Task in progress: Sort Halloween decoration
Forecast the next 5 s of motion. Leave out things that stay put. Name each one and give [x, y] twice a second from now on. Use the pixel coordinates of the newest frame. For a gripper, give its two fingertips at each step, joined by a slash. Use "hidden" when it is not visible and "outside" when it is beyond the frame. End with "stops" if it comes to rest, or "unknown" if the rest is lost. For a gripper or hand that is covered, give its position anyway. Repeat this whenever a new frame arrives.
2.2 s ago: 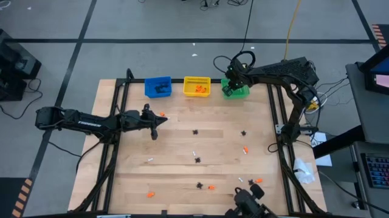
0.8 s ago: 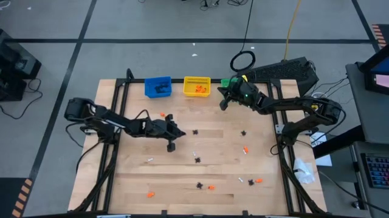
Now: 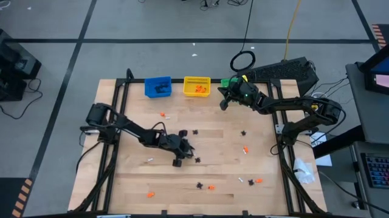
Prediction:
white toy bone: [194, 153] [195, 147] [196, 141] stops
robot's left gripper: [195, 149]/[194, 155] [198, 151]/[197, 156] [196, 132]/[196, 136] [195, 131]/[194, 135] [195, 130]/[195, 134] [194, 130]/[194, 133] [192, 128]/[192, 128] [180, 110]/[180, 110] [161, 86]/[161, 86] [167, 87]/[167, 87] [172, 88]/[172, 88]

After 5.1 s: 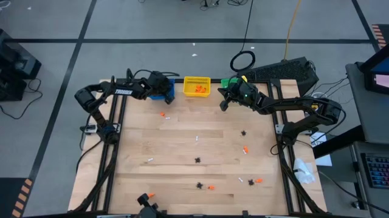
robot's left gripper: [171, 89]/[171, 89] [167, 85]/[168, 87] [165, 96]/[165, 96] [165, 110]/[165, 110] [163, 99]/[163, 99] [163, 98]/[163, 98] [167, 102]/[167, 102] [175, 112]/[175, 113] [172, 116]/[172, 116] stops
robot's right gripper: [218, 89]/[218, 89] [218, 89]/[218, 89] [218, 89]/[218, 89] [218, 89]/[218, 89] [218, 89]/[218, 89] [218, 89]/[218, 89] [218, 90]/[218, 90] [218, 90]/[218, 90] [215, 102]/[215, 102] [233, 137]/[234, 135] [246, 148]/[249, 144]

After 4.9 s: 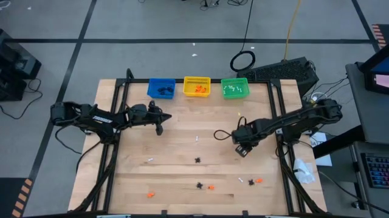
orange toy pumpkin: hidden hidden hidden [249, 148] [249, 148] hidden hidden hidden [219, 123] [210, 95] [202, 87]
robot's right gripper: [247, 147]/[250, 144] [243, 148]/[246, 145] [244, 148]/[244, 147] [226, 138]/[226, 138] [237, 144]/[237, 143] [253, 150]/[256, 145] [253, 150]/[254, 148] [241, 148]/[241, 148] [220, 129]/[220, 129] [209, 94]/[210, 94] [204, 85]/[204, 85]

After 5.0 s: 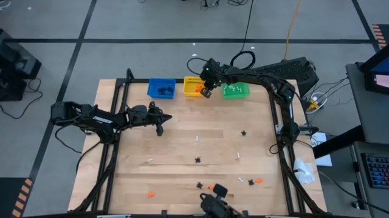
robot's left gripper: [172, 116]/[172, 117] [172, 116]/[172, 117] [172, 117]/[172, 118] [172, 118]/[172, 118] [172, 118]/[172, 118] [172, 118]/[172, 118] [172, 118]/[172, 118] [172, 118]/[172, 118] [172, 118]/[172, 118] [179, 127]/[179, 127] [186, 133]/[186, 133]
robot's right gripper: [205, 85]/[205, 85] [203, 87]/[204, 85] [198, 91]/[198, 91] [208, 114]/[208, 114] [233, 148]/[233, 147] [237, 155]/[240, 153] [239, 155]/[240, 154] [234, 148]/[234, 148] [227, 117]/[227, 117] [232, 85]/[232, 85] [234, 86]/[234, 85]

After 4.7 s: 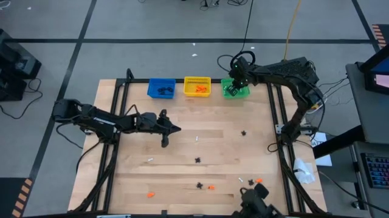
robot's left gripper: [181, 129]/[181, 129] [189, 135]/[189, 135] [195, 143]/[195, 147] [199, 153]/[199, 160] [199, 156]/[199, 163] [196, 157]/[196, 159] [190, 140]/[190, 140] [169, 96]/[169, 96] [158, 87]/[158, 87] [157, 84]/[160, 87] [163, 98]/[163, 100]
robot's right gripper: [233, 84]/[233, 84] [233, 84]/[234, 83] [229, 77]/[230, 76] [219, 84]/[219, 84] [213, 88]/[213, 88] stops

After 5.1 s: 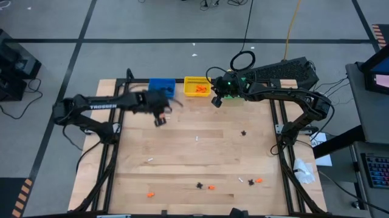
robot's left gripper: [164, 107]/[164, 108] [159, 146]/[160, 146] [149, 155]/[150, 158] [151, 156]/[152, 160] [152, 158]/[152, 158] [168, 150]/[168, 150] [191, 130]/[191, 130] [213, 115]/[213, 115] [229, 99]/[229, 99] [232, 89]/[232, 89] [232, 89]/[232, 90]
robot's right gripper: [211, 88]/[211, 88] [211, 88]/[211, 88] [211, 89]/[211, 89] [211, 89]/[211, 89] [211, 89]/[211, 89] [212, 92]/[212, 92] [233, 91]/[233, 91] [237, 90]/[237, 90] stops

